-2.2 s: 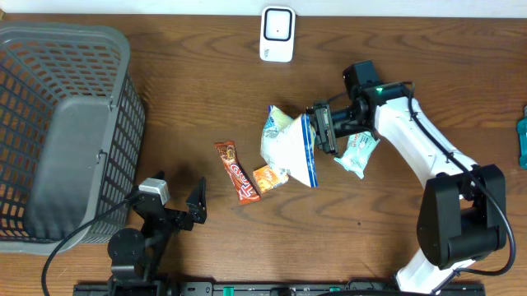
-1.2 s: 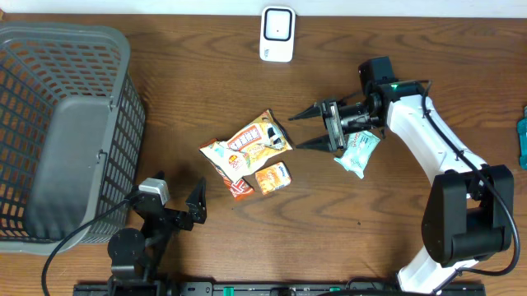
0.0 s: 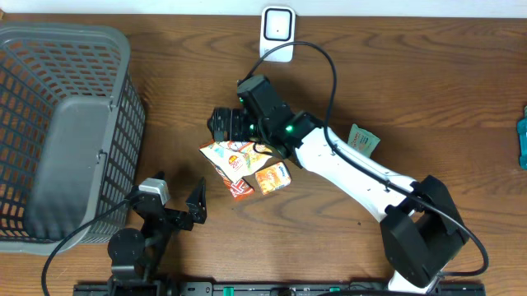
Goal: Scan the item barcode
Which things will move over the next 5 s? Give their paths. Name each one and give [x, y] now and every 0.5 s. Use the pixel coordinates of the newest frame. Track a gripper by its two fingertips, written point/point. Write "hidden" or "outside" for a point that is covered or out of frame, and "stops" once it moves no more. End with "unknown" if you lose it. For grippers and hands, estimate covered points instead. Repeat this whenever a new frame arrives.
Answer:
yellow and white snack bag: [248, 148] [248, 148] [248, 148] [247, 153] [272, 166] [287, 163] [298, 179] [298, 175] [290, 158] [289, 149] [300, 157]
small orange packet: [273, 178] [273, 178] [273, 178] [273, 178] [291, 190] [294, 192] [310, 211] [318, 220] stops
robot's right gripper: [210, 122]/[246, 125] [207, 136]/[242, 131] [217, 121]/[250, 138] [240, 142]/[247, 150] [265, 157]/[266, 158] [278, 144]/[300, 159] [285, 162]/[286, 162] [307, 183]/[307, 183] [284, 157]/[284, 157] [283, 145]/[283, 145] [290, 156]/[290, 156]

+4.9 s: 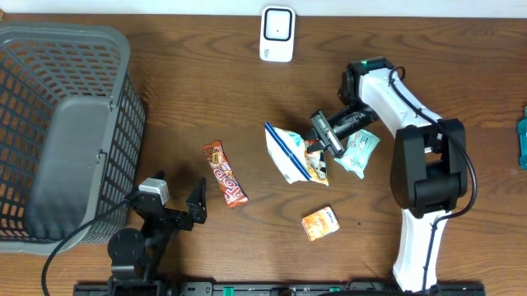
yellow and white snack bag: [296, 155] [314, 163] [340, 143] [309, 81] [278, 25] [287, 10] [285, 7] [283, 18] [363, 17] [478, 76] [500, 98]
robot's right gripper: [291, 155]/[291, 155] [306, 163]/[306, 164] [340, 128]/[340, 128] [301, 66]/[301, 66] [275, 20]/[275, 20] [285, 3]/[286, 3] outside [279, 9]/[279, 10] outside [521, 58]/[521, 58] [510, 104]/[520, 109]

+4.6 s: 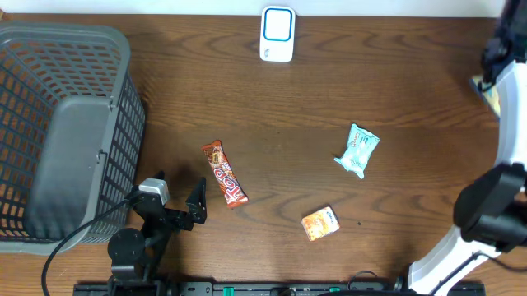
yellow and white snack bag: [502, 90] [500, 100] [497, 109] stops
light teal packet: [358, 151] [358, 151] [358, 151] [358, 151] [358, 151] [358, 151] [358, 151] [352, 149] [344, 152] [286, 155] [279, 157]
robot's right gripper: outside [503, 98]/outside [511, 46]/outside [402, 70]/[442, 97] [337, 123]/[370, 131] [337, 140]/[362, 141] [347, 153]/[367, 149] [364, 159]/[366, 158] [331, 154]/[331, 153] [283, 158]/[284, 158] [269, 160]/[269, 160]

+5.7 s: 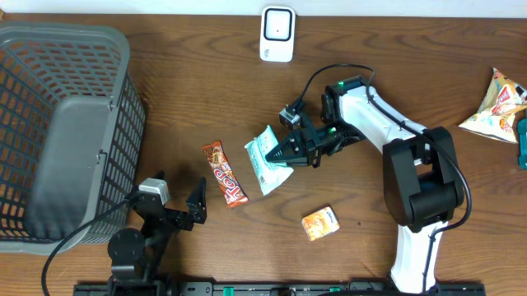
light teal packet: [268, 161] [268, 157] [268, 128] [254, 72] hidden [267, 11] [267, 11] [267, 13] [267, 12] hidden hidden
robot's right gripper: [268, 160]/[268, 160] [270, 159]/[270, 159] [268, 134]/[268, 134] [256, 81]/[256, 81] [261, 24]/[261, 23] [268, 26]/[268, 26] [270, 27]/[270, 27] [268, 30]/[268, 30] [272, 33]/[272, 33] [273, 32]/[273, 32] [278, 14]/[278, 14]

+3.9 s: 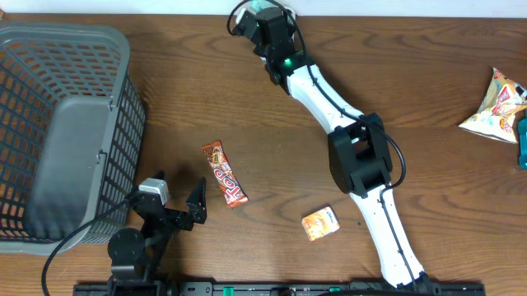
light teal packet: [267, 12] hidden hidden hidden [313, 26] [414, 61] [454, 97] [458, 104] stops
robot's right gripper: [272, 27]/[272, 27] [273, 33]/[273, 32] [279, 14]/[279, 14] [273, 22]/[273, 22] [310, 39]/[310, 39] [429, 51]/[429, 51] [464, 90]/[487, 95] [455, 26]/[503, 42] [367, 104]/[414, 113] [313, 201]/[347, 194] [309, 212]/[332, 206]

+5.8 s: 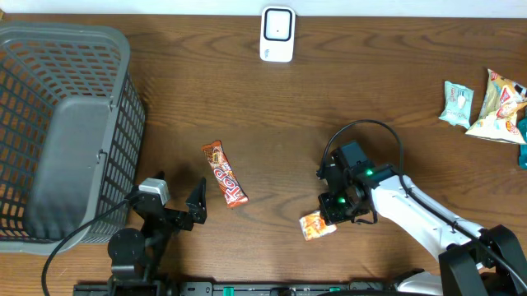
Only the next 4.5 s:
small orange packet: [318, 224] [310, 210] [302, 195] [295, 181] [292, 177] [291, 165] [294, 140] [297, 116] [294, 81] [287, 40]
robot's right gripper: [323, 215]/[323, 215] [305, 176]/[310, 176] [300, 169]/[318, 170] [298, 178]/[306, 178] [297, 176]/[297, 176] [296, 183]/[296, 183] [303, 176]/[303, 176] [311, 122]/[311, 122] [305, 76]/[305, 76] [297, 41]/[297, 41]

